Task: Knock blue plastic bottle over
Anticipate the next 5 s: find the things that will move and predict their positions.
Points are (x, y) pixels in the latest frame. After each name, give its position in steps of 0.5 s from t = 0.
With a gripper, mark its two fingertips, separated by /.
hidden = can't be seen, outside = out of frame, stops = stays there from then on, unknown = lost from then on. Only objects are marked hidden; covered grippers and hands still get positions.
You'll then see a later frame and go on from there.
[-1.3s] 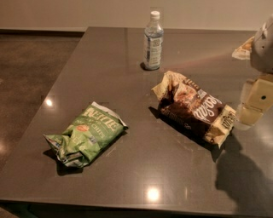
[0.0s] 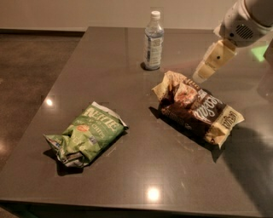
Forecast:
clear blue plastic bottle: (153, 42) (153, 42) (153, 42) (153, 42) (153, 42) (153, 42) (153, 42) (153, 36) (161, 36) (168, 39) (166, 43)
robot gripper: (196, 80)/(215, 32) (181, 68)/(203, 30) (169, 59)/(194, 28) (159, 53)/(183, 27) (149, 50)/(173, 26) (141, 49)/(162, 28) (142, 46)/(149, 36) (144, 41)/(150, 32) (151, 42)/(156, 32) (157, 45)/(162, 35) (156, 50)/(161, 39)

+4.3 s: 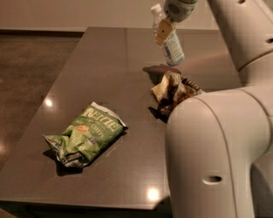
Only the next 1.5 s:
clear blue plastic bottle: (168, 37) (167, 42) (165, 46) (165, 49)
robot gripper: (157, 44)/(163, 34) (157, 48)/(161, 37) (156, 53)/(160, 41) (155, 56)/(159, 44)

